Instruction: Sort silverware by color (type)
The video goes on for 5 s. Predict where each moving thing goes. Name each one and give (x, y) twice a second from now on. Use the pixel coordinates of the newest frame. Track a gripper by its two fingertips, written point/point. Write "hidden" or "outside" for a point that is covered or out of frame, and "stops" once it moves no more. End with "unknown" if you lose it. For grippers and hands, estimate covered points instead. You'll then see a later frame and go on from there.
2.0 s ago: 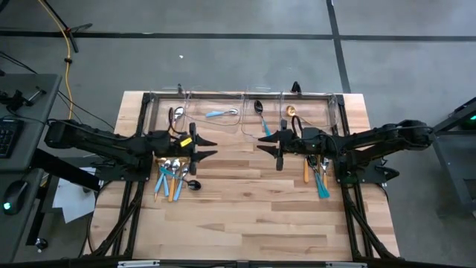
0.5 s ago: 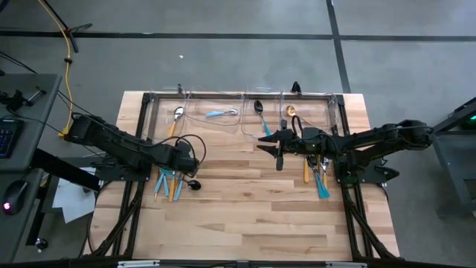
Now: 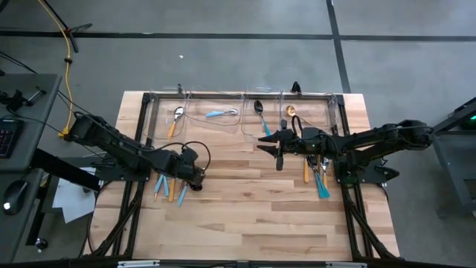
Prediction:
gold spoon: (183, 178) (183, 178) (183, 177) (183, 177) (183, 177) (183, 177) (183, 176) (184, 176) (186, 174) (193, 167) (212, 158)
black spoon with teal handle: (182, 179) (182, 179) (183, 180) (185, 183) (187, 185) stops
robot's left gripper: (192, 165)/(195, 168) (183, 169)/(187, 172) (182, 168)/(186, 170) (185, 172)/(189, 175) (184, 169)/(188, 172) (187, 170)/(191, 173) (187, 169)/(191, 172) (185, 172)/(190, 174) (189, 169)/(190, 169) (199, 163)/(199, 163) (204, 150)/(204, 150)

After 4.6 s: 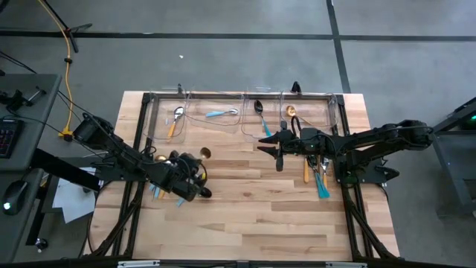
gold spoon: (195, 166) (216, 156) (238, 145) (244, 144) (242, 142) (242, 142) (261, 124) (281, 105) (298, 98) (301, 109) (300, 114)
robot's left gripper: (200, 160)/(200, 160) (207, 147)/(207, 147) (237, 144)/(237, 144) (244, 145)/(244, 145) (244, 142)/(244, 142) (244, 141)/(244, 142) (245, 137)/(245, 143) (232, 131)/(232, 141) stops
robot's right gripper: (258, 147)/(258, 142) (258, 147)/(258, 141) (257, 145)/(258, 140) (249, 150)/(249, 144) (237, 151)/(238, 146) (238, 149)/(238, 148) (242, 146)/(242, 145) (273, 118)/(273, 118) (308, 102)/(308, 102) (309, 114)/(309, 114) (308, 117)/(309, 117)

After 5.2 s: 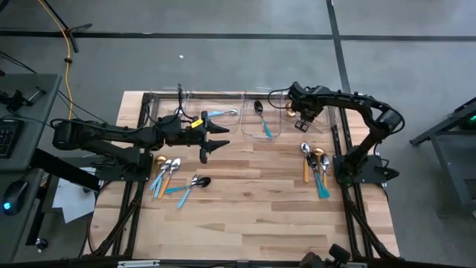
robot's left gripper: (230, 131)/(230, 141) (230, 131)/(230, 141) (230, 131)/(230, 141) (230, 132)/(230, 143) (222, 131)/(222, 141) (206, 136)/(205, 146) (207, 134)/(206, 144) (207, 146)/(205, 155) (192, 188)/(191, 198) (186, 182)/(187, 191) (184, 182)/(185, 188)
robot's right gripper: (309, 118)/(309, 117) (308, 118)/(309, 116) (302, 109)/(306, 105) (272, 127)/(273, 121) (267, 139)/(267, 132) stops

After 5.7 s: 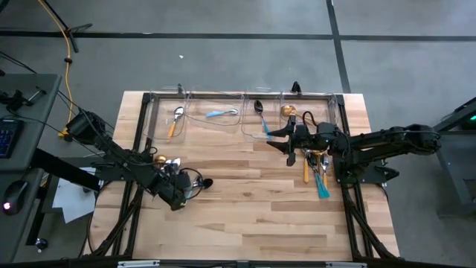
black spoon with teal handle: (192, 188) (192, 188) (193, 178) (196, 162) (207, 150) (218, 137) (228, 130) (234, 130) (239, 130) (245, 131) (247, 132)
robot's left gripper: (185, 185)/(186, 190) (185, 184)/(185, 189) (186, 181)/(186, 182) (199, 158)/(199, 158) (216, 134)/(216, 134) (225, 134)/(225, 134) (226, 134)/(226, 134) (242, 136)/(242, 136) (241, 133)/(241, 133) (245, 136)/(245, 136) (246, 134)/(246, 134)
robot's right gripper: (267, 141)/(267, 134) (266, 141)/(267, 134) (266, 142)/(267, 135) (266, 141)/(267, 134) (267, 139)/(268, 132) (262, 140)/(263, 133) (262, 141)/(263, 134) (245, 137)/(247, 131) (240, 137)/(242, 131) (241, 133)/(242, 129) (242, 132)/(243, 129)

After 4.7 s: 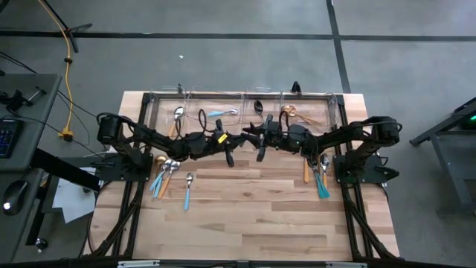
black spoon with teal handle: (247, 132) (247, 131) (249, 131) (257, 127) (255, 132) (255, 133) (256, 130) (261, 117) (266, 105) (263, 115) (263, 117)
robot's left gripper: (247, 137)/(247, 137) (245, 134)/(245, 134) (243, 133)/(244, 136) (227, 132)/(229, 140) (212, 133)/(213, 140) stops
robot's right gripper: (241, 133)/(242, 130) (242, 130)/(242, 130) (243, 131)/(243, 131) (254, 124)/(254, 124) (251, 130)/(251, 130) (251, 131)/(251, 131) (252, 132)/(252, 132) (255, 110)/(255, 110) (257, 101)/(257, 101) (258, 112)/(258, 112) (258, 114)/(258, 114)

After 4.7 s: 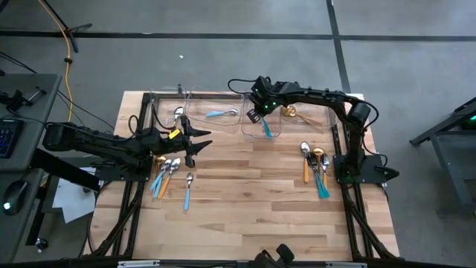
robot's right gripper: (258, 113)/(258, 113) (259, 116)/(259, 116) (260, 116)/(260, 116) (258, 117)/(262, 114) (262, 102)/(266, 97) (257, 132)/(259, 126) (257, 141)/(258, 134) stops

